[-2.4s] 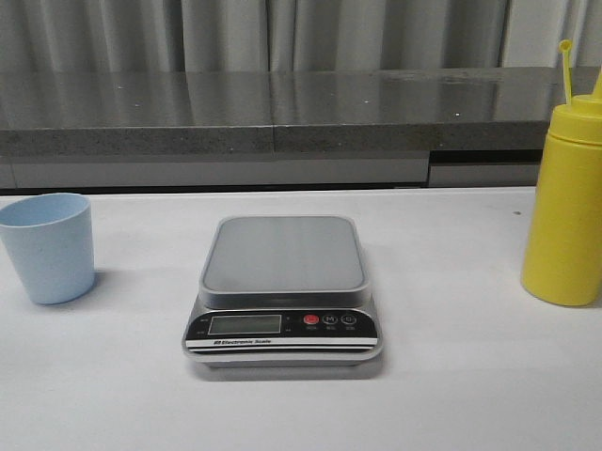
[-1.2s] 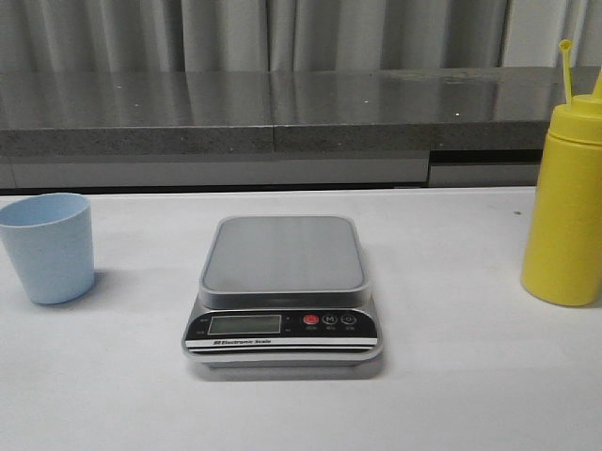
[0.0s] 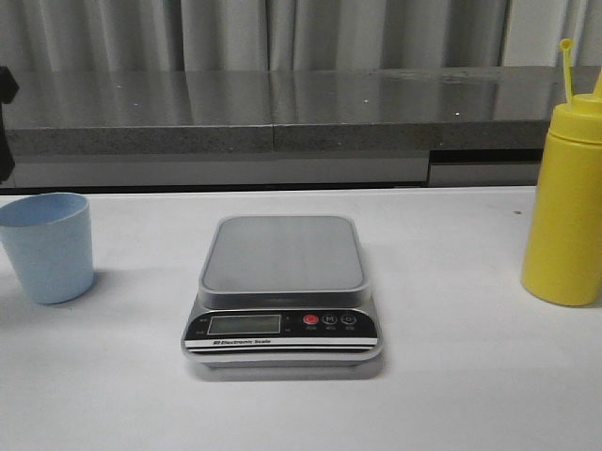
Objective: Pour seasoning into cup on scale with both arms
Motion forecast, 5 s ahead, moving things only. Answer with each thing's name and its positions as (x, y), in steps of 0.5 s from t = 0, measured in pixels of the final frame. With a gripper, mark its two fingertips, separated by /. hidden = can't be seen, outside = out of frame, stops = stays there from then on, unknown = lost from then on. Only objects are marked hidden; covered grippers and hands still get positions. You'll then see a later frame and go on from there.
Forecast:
light blue cup: (49, 247) (47, 244) (46, 241) (61, 202) (222, 127) (271, 182) (279, 203) stops
robot's left gripper: outside outside/(29, 239) outside/(24, 266) (33, 236)/(37, 235) (197, 111)/(200, 111) (265, 193)/(268, 193) (248, 212)/(283, 215) (246, 174)/(286, 175) (251, 104)/(251, 104) (170, 72)/(170, 72) outside

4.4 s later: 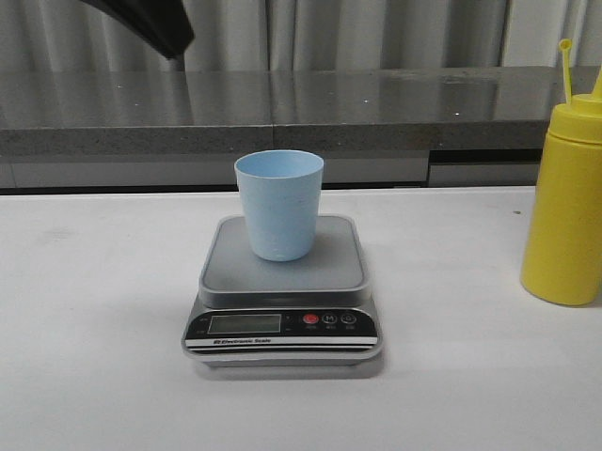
yellow squeeze bottle: (574, 197) (574, 197) (574, 197) (574, 197) (574, 197) (574, 197) (574, 197) (574, 197) (573, 197) (572, 194) (560, 174)
robot's left gripper: (206, 77)/(206, 77) outside outside stops
robot's right gripper: outside outside outside outside outside outside outside outside (566, 260)/outside (574, 252)/outside (557, 237)/outside

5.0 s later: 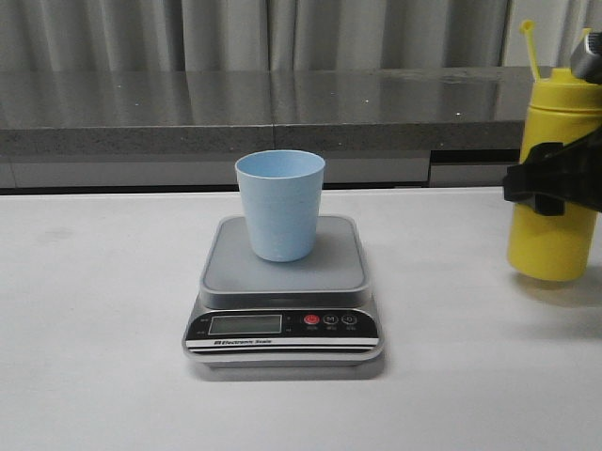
yellow squeeze bottle: (560, 174) (532, 112) (497, 73) (466, 77) (448, 85) (416, 74) (384, 64) (448, 42) (501, 56) (539, 88) (522, 125)
robot's right gripper: (557, 237)/outside (552, 201)/outside (516, 156)/(546, 113) (507, 170)/(501, 116) (487, 148)/(473, 97) (416, 125)/(387, 80) (422, 125)/(394, 78) (446, 109)/(476, 57) (498, 106)/(552, 86) (532, 147)/(583, 147) (522, 180)/(568, 179)

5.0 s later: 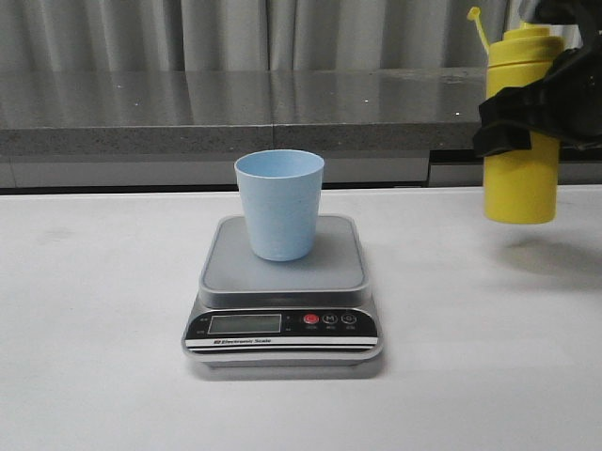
yellow squeeze bottle: (522, 125) (499, 153) (495, 163) (494, 170) (495, 174) (497, 177) stops
robot's right gripper: (522, 180)/(568, 179) (496, 210)/(538, 208) (493, 216)/(533, 212) (484, 211)/(529, 207) (495, 229)/(541, 224) (529, 234)/(581, 228) (599, 209)/outside outside outside outside outside

